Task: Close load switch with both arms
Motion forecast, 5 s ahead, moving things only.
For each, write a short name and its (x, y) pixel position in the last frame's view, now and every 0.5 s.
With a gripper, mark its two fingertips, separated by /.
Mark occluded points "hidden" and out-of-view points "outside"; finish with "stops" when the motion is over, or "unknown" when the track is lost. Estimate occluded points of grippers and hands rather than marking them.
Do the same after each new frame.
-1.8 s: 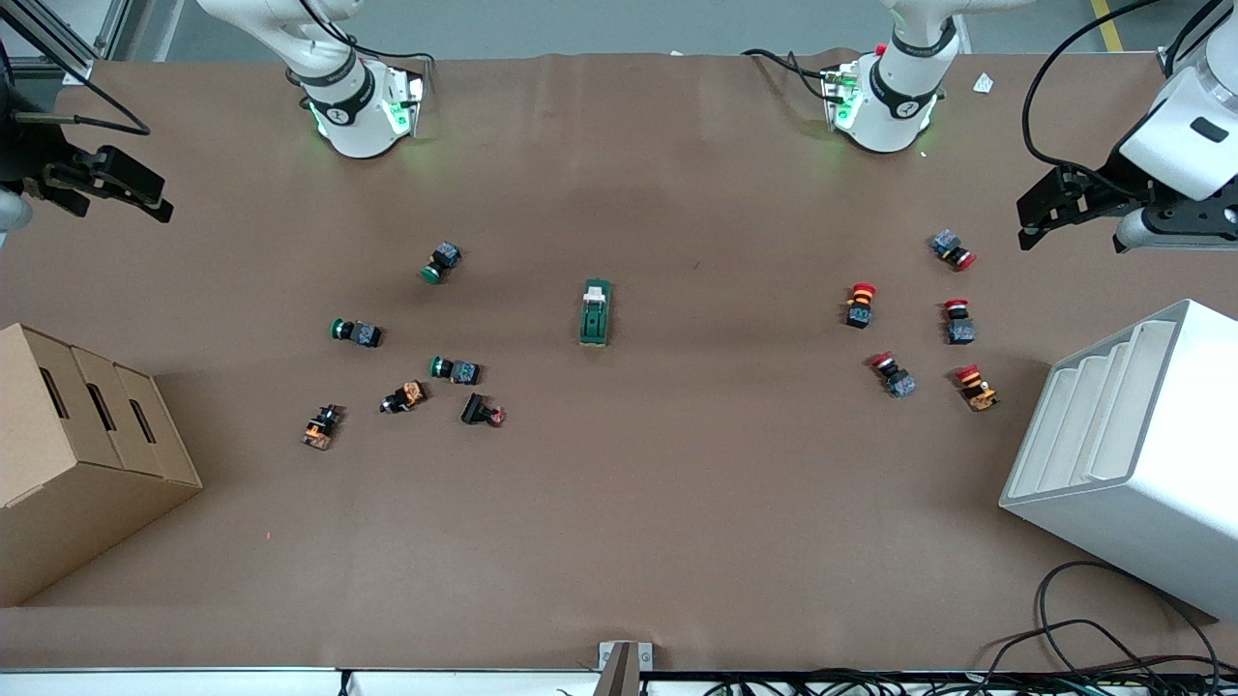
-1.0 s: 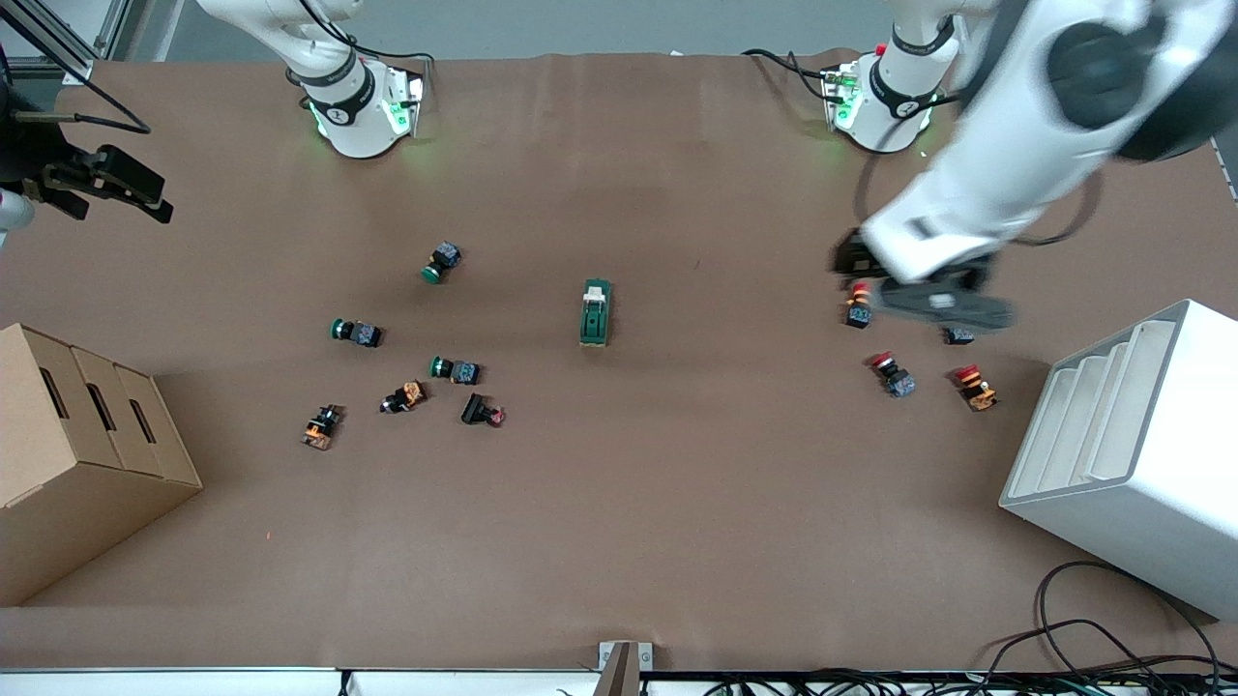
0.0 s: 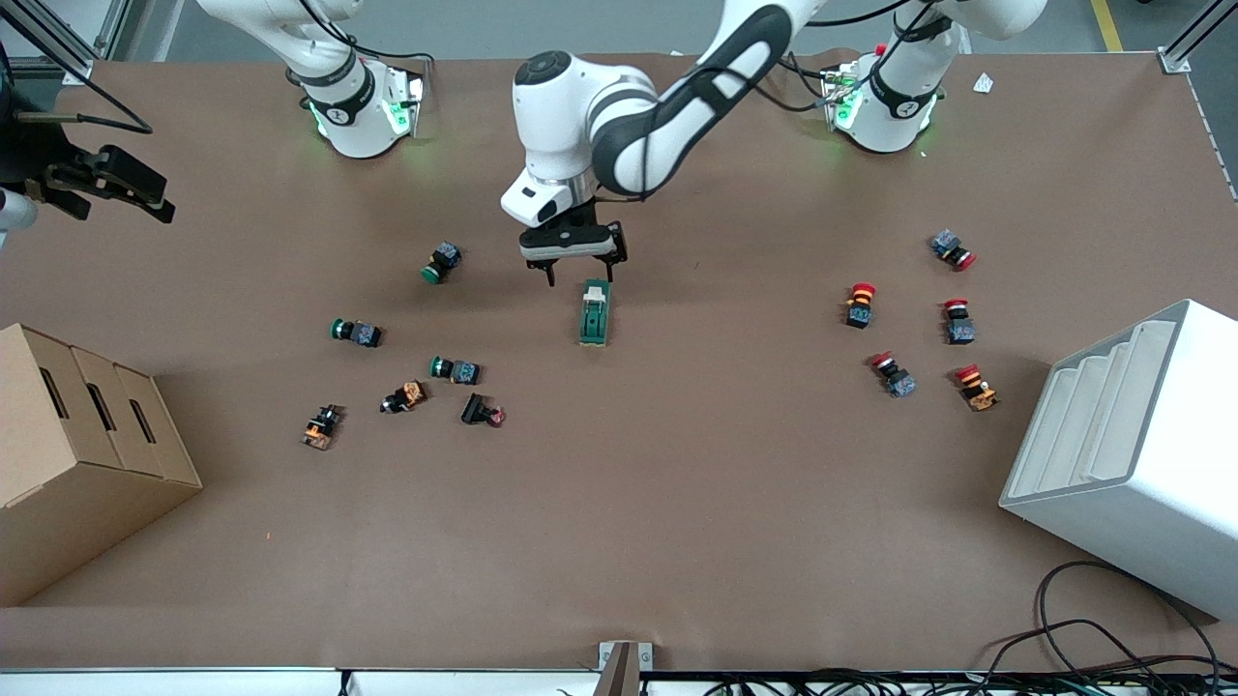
robot's left gripper: (553, 282)/(607, 278) (560, 288)/(609, 282) (570, 298)/(617, 294) (574, 304)/(621, 304) stops
robot's right gripper: (90, 213)/(168, 216) (106, 233)/(181, 236) (164, 242)/(234, 252) (363, 254)/(415, 281) (489, 279)/(533, 307) (533, 300)/(573, 329) (567, 302)/(604, 330) (575, 295)/(610, 322) (588, 291)/(621, 318) stops

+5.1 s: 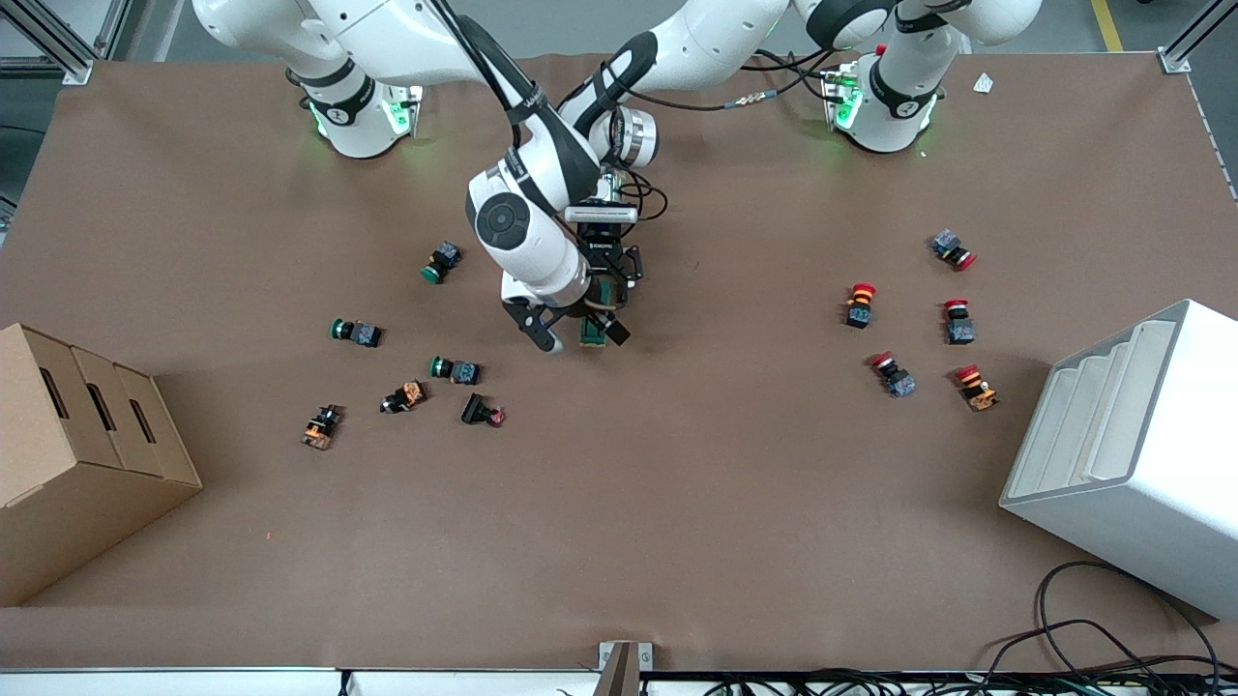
white load switch lever: (594, 302) (593, 310) (592, 319) (592, 326) (592, 331) stops
robot's left gripper: (575, 303)/(622, 304) (576, 304)/(623, 305) (576, 304)/(623, 305) (576, 304)/(623, 305) (576, 304)/(623, 305) (576, 304)/(623, 305) (576, 305)/(623, 305) (576, 307)/(623, 306) (571, 306)/(618, 299) (560, 302)/(616, 290) (716, 337)/(790, 331)
robot's right gripper: (590, 306)/(622, 337) (593, 315)/(625, 346) (594, 329)/(625, 362) (590, 337)/(621, 369) (590, 340)/(621, 372) (590, 345)/(621, 377) (542, 373)/(577, 405) (409, 395)/(456, 417) (270, 387)/(330, 394) (153, 348)/(224, 350) (98, 336)/(173, 336)

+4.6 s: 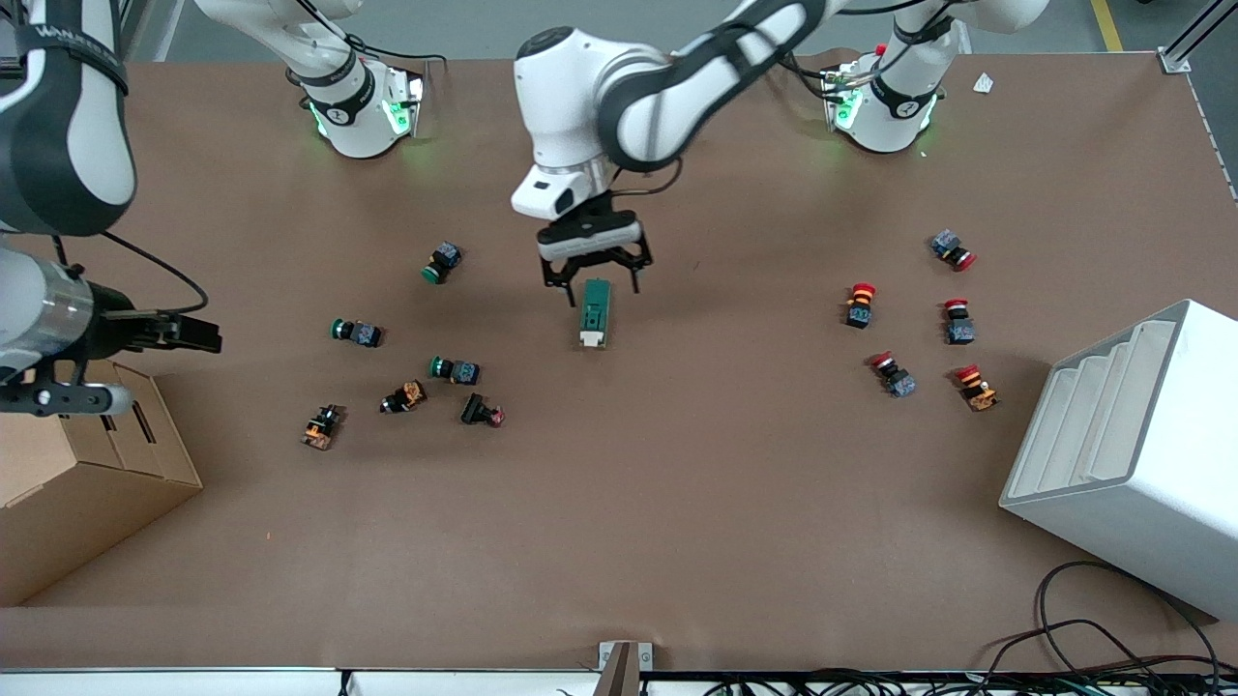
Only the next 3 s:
robot's left gripper: (574, 304)/(632, 292) (767, 349)/(845, 347) (901, 356)/(987, 361) (994, 271)/(1082, 278) (996, 201)/(1079, 204) (1003, 213)/(1086, 216) (1001, 225)/(1083, 228)
robot's right gripper: (142, 344)/(214, 345) (87, 332)/(161, 333) (80, 332)/(156, 332) (78, 315)/(155, 315) (68, 278)/(147, 277) (75, 253)/(153, 251) (63, 222)/(142, 220)

